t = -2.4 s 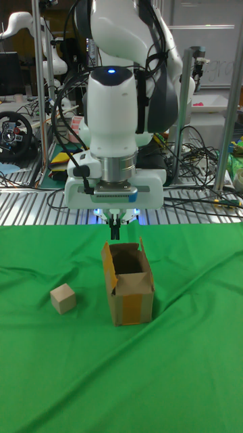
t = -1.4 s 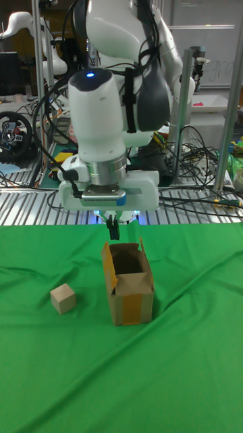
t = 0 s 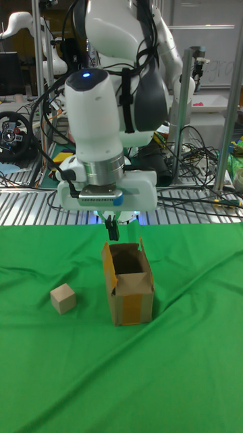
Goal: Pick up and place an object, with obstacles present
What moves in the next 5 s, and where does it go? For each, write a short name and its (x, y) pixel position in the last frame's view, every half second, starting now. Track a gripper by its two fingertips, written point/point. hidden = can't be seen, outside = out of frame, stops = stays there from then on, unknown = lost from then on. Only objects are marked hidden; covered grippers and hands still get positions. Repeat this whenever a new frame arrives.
robot gripper with black fingers: (112, 239)/(117, 239) (110, 240)/(115, 240) (108, 240)/(112, 241) (98, 243)/(103, 244) (89, 245)/(93, 246) (76, 251)/(80, 252) (66, 256)/(70, 258) (61, 264)/(65, 265) (57, 269)/(62, 271) stops

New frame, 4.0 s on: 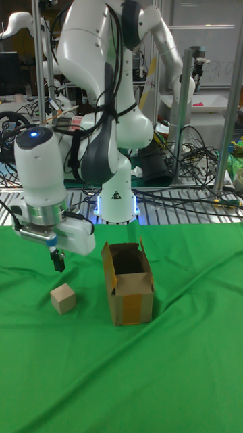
robot gripper with black fingers: (57, 269)/(62, 271) (57, 270)/(61, 272) (56, 270)/(61, 273) (54, 270)/(62, 274) (48, 266)/(68, 278) (47, 265)/(69, 279) (47, 265)/(70, 281) (48, 268)/(72, 285) (50, 273)/(73, 291) (51, 279)/(73, 296) (52, 280)/(73, 296)

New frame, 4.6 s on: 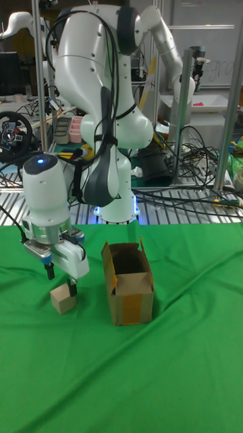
wooden cube: (63, 299) (63, 299) (63, 299) (63, 299) (63, 298) (62, 298) (62, 298) (62, 295) (60, 287) (61, 280) (66, 273)
robot gripper with black fingers: (51, 279)/(73, 296) (52, 280)/(73, 297) (53, 282)/(72, 297) (54, 284)/(71, 298) (54, 285)/(70, 299) (55, 287)/(70, 300) (56, 289)/(69, 301) (55, 286)/(68, 298) (53, 278)/(67, 289) (54, 271)/(68, 283) (58, 263)/(74, 275)

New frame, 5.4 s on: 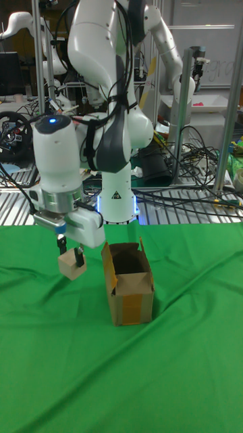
wooden cube: (72, 264) (75, 260) (78, 255) (79, 253) (80, 253) (80, 254) (85, 252) (98, 247) (113, 242) (129, 240) (145, 237)
robot gripper with black fingers: (64, 254)/(80, 266) (66, 250)/(84, 261) (69, 246)/(87, 257) (70, 245)/(89, 254) (70, 246)/(90, 254) (69, 248)/(90, 253) (75, 246)/(96, 251) (88, 241)/(110, 246) (103, 237)/(124, 242) (119, 234)/(140, 239) (135, 231)/(156, 237)

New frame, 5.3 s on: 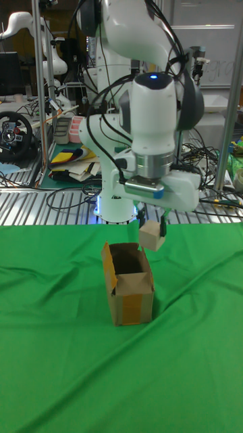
wooden cube: (152, 236) (157, 239) (160, 241) (161, 243) (162, 243) (162, 243) (165, 247) (171, 256) (177, 267) (181, 278) (182, 285)
robot gripper with black fingers: (142, 230)/(163, 236) (148, 233)/(168, 239) (151, 235)/(171, 242) (151, 236)/(172, 244) (151, 237)/(173, 244) (151, 238)/(174, 243) (155, 243)/(177, 247) (161, 252)/(183, 257) (167, 262)/(189, 268) (171, 274)/(192, 280) (172, 281)/(193, 287)

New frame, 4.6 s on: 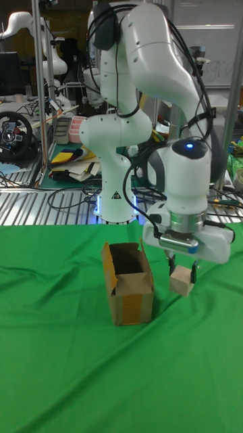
wooden cube: (182, 281) (182, 286) (182, 292) (182, 296) (181, 298) (180, 299) (178, 301) (177, 302) stops
robot gripper with black fingers: (172, 276)/(193, 282) (172, 282)/(193, 288) (172, 287)/(193, 293) (172, 291)/(194, 298) (171, 291)/(196, 299) (170, 290)/(197, 300) (168, 290)/(199, 300) (167, 289)/(200, 301) (166, 279)/(201, 291) (166, 267)/(202, 279) (157, 257)/(193, 268)

